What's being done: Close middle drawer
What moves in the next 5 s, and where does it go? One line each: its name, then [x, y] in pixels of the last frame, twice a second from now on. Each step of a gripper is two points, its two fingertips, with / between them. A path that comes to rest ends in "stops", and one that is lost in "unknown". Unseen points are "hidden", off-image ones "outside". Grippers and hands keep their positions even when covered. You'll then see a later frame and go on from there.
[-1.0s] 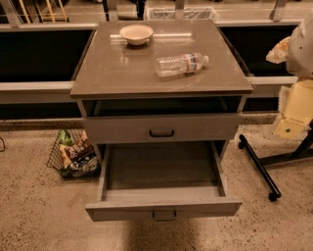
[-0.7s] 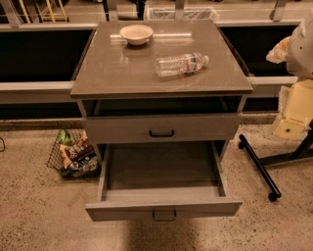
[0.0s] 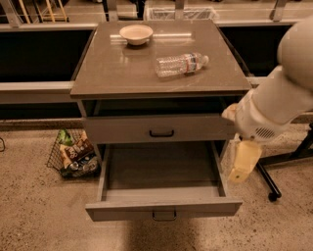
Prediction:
robot gripper: [223, 115]/[234, 180] [209, 137]/[219, 199] [203, 147]/[214, 209] [196, 169]/[212, 228] [193, 191]/[206, 232] [193, 212]/[198, 228] [194, 219]/[197, 227] [196, 220]/[200, 226] [198, 220]/[202, 226] [199, 214]/[203, 220] [199, 204]/[205, 221]

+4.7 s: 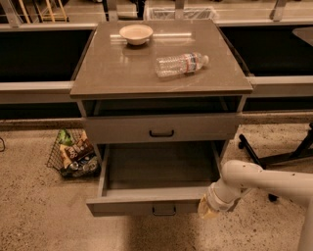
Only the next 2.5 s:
gray drawer with black handle: [163, 178] [163, 175] [163, 172] [162, 169] [162, 168] [162, 165]
robot gripper: [200, 211]/[203, 218] [199, 201]/[206, 222] [198, 191]/[209, 227] [195, 185]/[209, 225] [195, 186]/[201, 206] [197, 177]/[204, 200]

